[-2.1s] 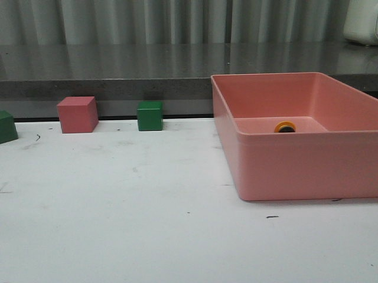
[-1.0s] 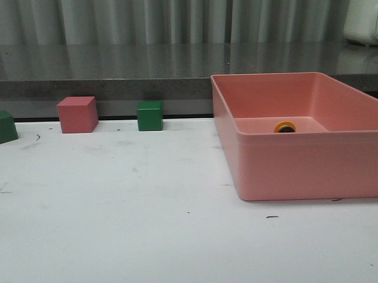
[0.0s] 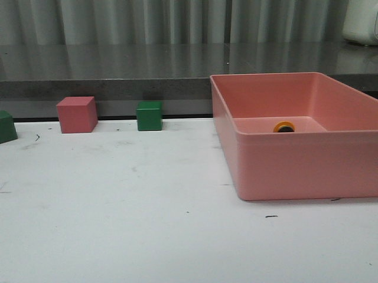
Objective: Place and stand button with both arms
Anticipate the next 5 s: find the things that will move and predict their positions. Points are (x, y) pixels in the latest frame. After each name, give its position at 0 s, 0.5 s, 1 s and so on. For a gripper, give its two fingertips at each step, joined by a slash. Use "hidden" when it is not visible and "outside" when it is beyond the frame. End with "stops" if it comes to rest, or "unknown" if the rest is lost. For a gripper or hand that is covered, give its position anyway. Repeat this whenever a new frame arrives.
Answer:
yellow-capped push button: (288, 140) (288, 140) (288, 140) (288, 140) (288, 140) (288, 140) (288, 140) (292, 140) (256, 102) (196, 43) (99, 109)
robot's right gripper: outside outside outside outside outside (282, 85)/(323, 88) (274, 141)/(312, 144) (279, 141)/(300, 144) (276, 86)/(298, 89) (198, 14)/(222, 18) (80, 107)/(109, 109)

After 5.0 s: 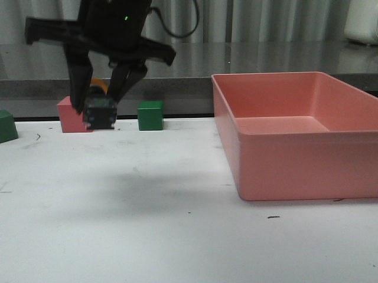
yellow-capped push button: (99, 104) (108, 164) (111, 177) stops
robot's left gripper: outside outside outside outside outside outside outside outside outside outside (54, 102)/(106, 98)
robot's right gripper: (82, 102)/(111, 104) (94, 172)/(121, 172) (93, 180)/(123, 180) (82, 106)/(108, 110) (120, 66)/(120, 66) outside outside outside outside stops

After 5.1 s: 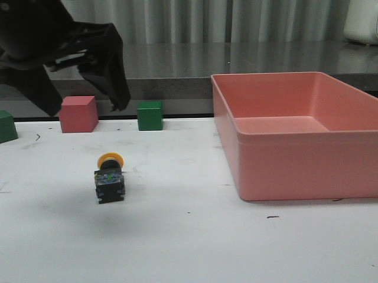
yellow-capped push button: (110, 178) (110, 178) (110, 178) (108, 176) (92, 151) (73, 121) (73, 98) (66, 119) (68, 164) (66, 171) (64, 172)
robot's left gripper: (66, 113)/(118, 108) (79, 158)/(128, 151) (92, 188)/(140, 181) (104, 182)/(125, 179) (100, 166)/(120, 164) (74, 118)/(94, 118) (73, 93)/(92, 93) (67, 116)/(85, 120) (70, 169)/(88, 173) (64, 164)/(94, 171) (32, 72)/(70, 76)

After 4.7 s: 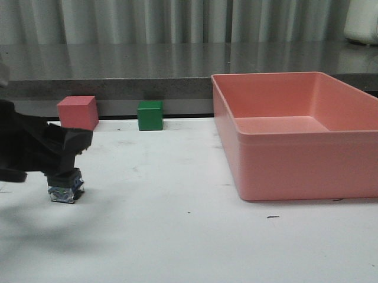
robot's left gripper: (58, 142)/(91, 149) (10, 46)/(50, 49) outside outside outside outside outside outside stops

